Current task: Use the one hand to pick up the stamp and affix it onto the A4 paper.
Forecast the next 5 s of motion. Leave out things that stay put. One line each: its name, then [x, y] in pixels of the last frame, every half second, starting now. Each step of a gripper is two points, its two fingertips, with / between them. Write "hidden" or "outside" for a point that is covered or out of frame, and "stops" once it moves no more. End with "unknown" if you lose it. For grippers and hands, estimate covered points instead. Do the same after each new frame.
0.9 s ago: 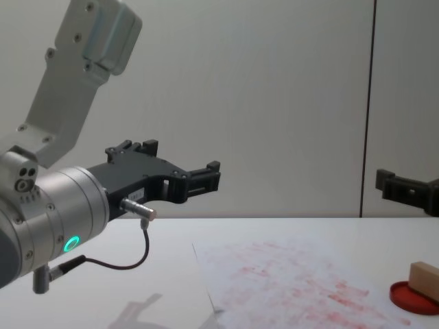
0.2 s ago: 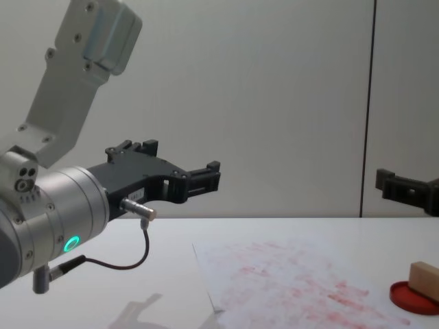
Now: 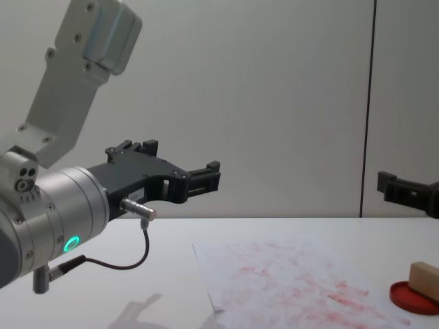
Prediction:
wooden block stamp: [431, 282] [431, 282] [431, 282] [431, 282] [431, 282] [432, 282] [421, 268] [376, 251] [325, 256] [304, 284] [294, 303]
robot's right gripper: [377, 182]/[437, 171] [392, 208]/outside [402, 234]/outside [403, 261]/outside [406, 276]/outside [420, 282]/outside [421, 269]/[432, 265] [371, 244]/[381, 240] [318, 253]/[328, 249] [294, 283]/[304, 278] [289, 301]/[299, 296]

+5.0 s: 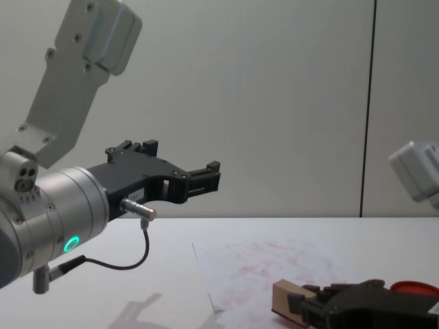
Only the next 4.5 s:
wooden block stamp: [294, 303] [294, 310] [301, 289] [313, 250] [355, 245] [403, 252] [415, 266] [415, 276] [413, 281] [413, 282]
robot's right gripper: [289, 301]/[299, 296] [290, 314]/[299, 308] [292, 321]/[301, 315] [305, 255]/[315, 251] [353, 229]/[363, 225] [399, 253]/[409, 249] [411, 266]/[422, 262] [410, 278]/[420, 274] [405, 284]/[419, 279] [391, 265]/[428, 250]

